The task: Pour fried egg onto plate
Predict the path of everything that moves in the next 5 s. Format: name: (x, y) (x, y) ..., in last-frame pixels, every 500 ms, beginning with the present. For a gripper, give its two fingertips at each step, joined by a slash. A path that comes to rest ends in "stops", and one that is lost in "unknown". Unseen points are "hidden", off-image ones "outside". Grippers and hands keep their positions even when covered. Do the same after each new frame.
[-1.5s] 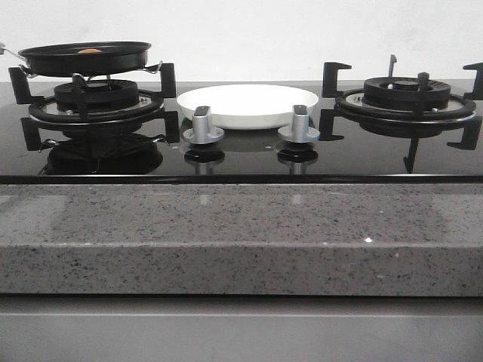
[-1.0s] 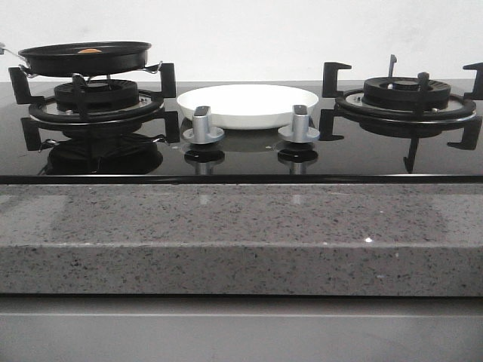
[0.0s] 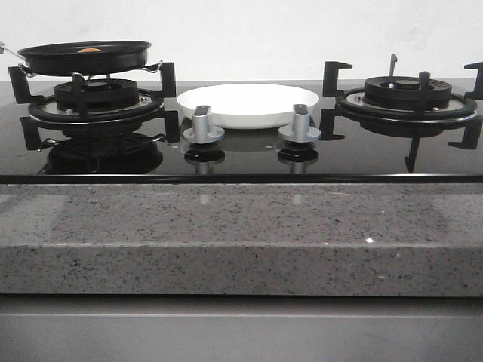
robot's right gripper: outside outside outside outside outside outside outside (330, 42)/(361, 45) (317, 74)/(337, 79) (311, 94)/(330, 100) (314, 104)/(318, 105)

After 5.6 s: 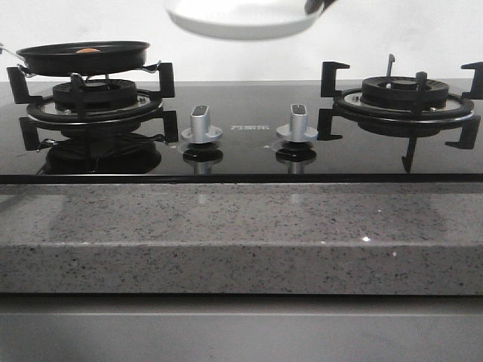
white plate: (243, 14) (250, 14) (252, 85) (250, 106) stops
robot's right gripper: (318, 9)/(320, 10) outside (340, 65)/(342, 65) (331, 85)/(334, 86) stops

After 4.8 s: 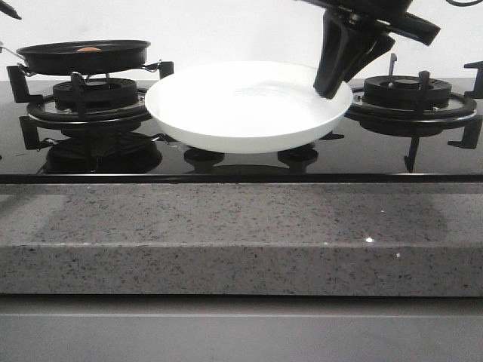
black frying pan: (84, 58) (84, 58) (85, 56) (88, 53) (91, 32) (116, 22) (136, 17) (142, 15) (147, 12) (125, 9) (83, 25)
fried egg: (89, 56) (89, 56) hidden (91, 51) (95, 32) (117, 21) (145, 27) (173, 53) (200, 79) (218, 96) (218, 96)

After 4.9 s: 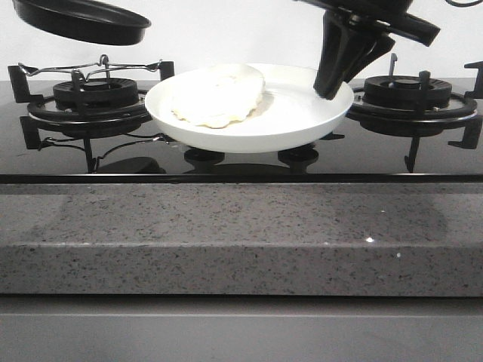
white plate: (249, 108) (249, 108) (249, 108) (249, 108) (249, 108) (249, 108) (249, 108) (249, 108) (249, 108) (245, 93) (248, 79)
black frying pan: (82, 20) (90, 52) (91, 56) stops
fried egg: (218, 96) (218, 96) (218, 96) (218, 96) (218, 96) (218, 96) (218, 96) (218, 96) (218, 96) (216, 83) (226, 70)
robot's right gripper: (331, 85)/(334, 86) (331, 85)/(334, 86) (331, 85)/(333, 86) (331, 85)/(333, 86) (331, 85)/(333, 86) (331, 85)/(333, 86) (331, 85)/(333, 86) (331, 85)/(333, 86) (331, 85)/(333, 86) (331, 85)/(333, 86) (324, 45)/(326, 46)

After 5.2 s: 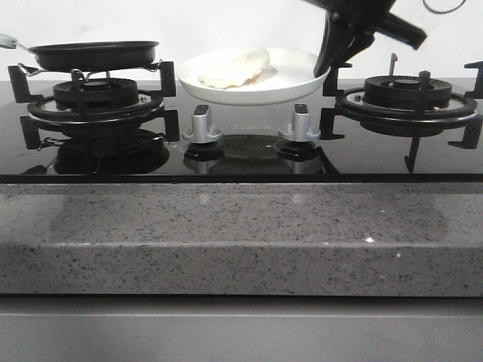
white plate: (253, 77) (250, 105) stops
fried egg: (235, 69) (235, 97) stops
robot's right gripper: (326, 67)/(328, 68) (316, 87)/(330, 93) (335, 1)/(359, 10) outside outside outside outside outside stops

